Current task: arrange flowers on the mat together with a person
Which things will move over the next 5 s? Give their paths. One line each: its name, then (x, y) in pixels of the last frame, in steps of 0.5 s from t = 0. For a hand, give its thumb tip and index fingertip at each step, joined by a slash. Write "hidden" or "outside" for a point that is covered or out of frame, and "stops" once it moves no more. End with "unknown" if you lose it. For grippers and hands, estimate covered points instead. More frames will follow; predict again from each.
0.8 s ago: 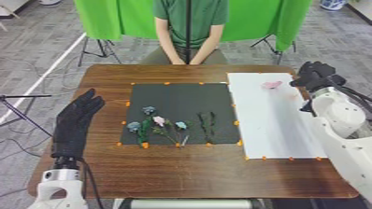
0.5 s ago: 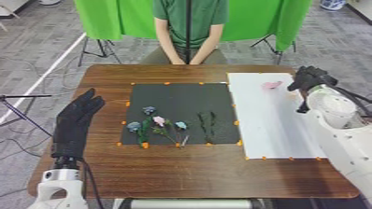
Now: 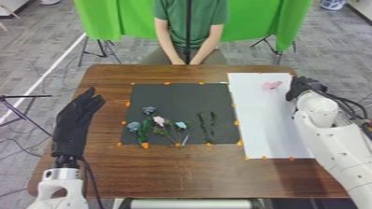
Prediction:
peach flower head: hidden hidden (261, 65) (232, 85) (203, 105) (199, 109) stops
right robot hand: (287, 99)/(291, 88) (292, 99)/(294, 92) (261, 67)/(260, 60) (232, 87)/(231, 80) (203, 107)/(203, 99) (201, 107)/(202, 97) (203, 98)/(206, 87) (228, 101)/(237, 86) (252, 104)/(267, 86) (265, 107)/(283, 88) (263, 108)/(279, 89)
human hand on the left: (185, 64)/(183, 67) (185, 64)/(183, 67) (185, 64)/(183, 67) (185, 64)/(183, 67) (185, 64)/(183, 67) (185, 64)/(183, 67) (185, 64)/(183, 67) (214, 65)/(214, 68) (243, 65)/(246, 70) (277, 80)/(282, 85) (261, 95)/(264, 99)
human hand on the right: (189, 64)/(191, 68) (189, 64)/(191, 68) (189, 64)/(191, 68) (189, 64)/(191, 68) (189, 64)/(191, 68) (189, 64)/(191, 68) (189, 64)/(191, 68) (186, 63)/(187, 67) (183, 63)/(183, 67) (180, 62)/(179, 66) (180, 61)/(178, 66)

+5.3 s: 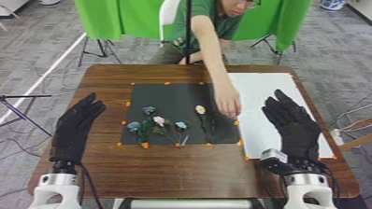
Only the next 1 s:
pink flower head: (231, 113) (227, 117) (222, 121)
human hand on the left: (237, 109)/(238, 115) (224, 71)/(227, 77) (212, 34)/(215, 39)
human hand on the right: (180, 61)/(178, 66) (175, 55)/(173, 61) (170, 49)/(168, 56)

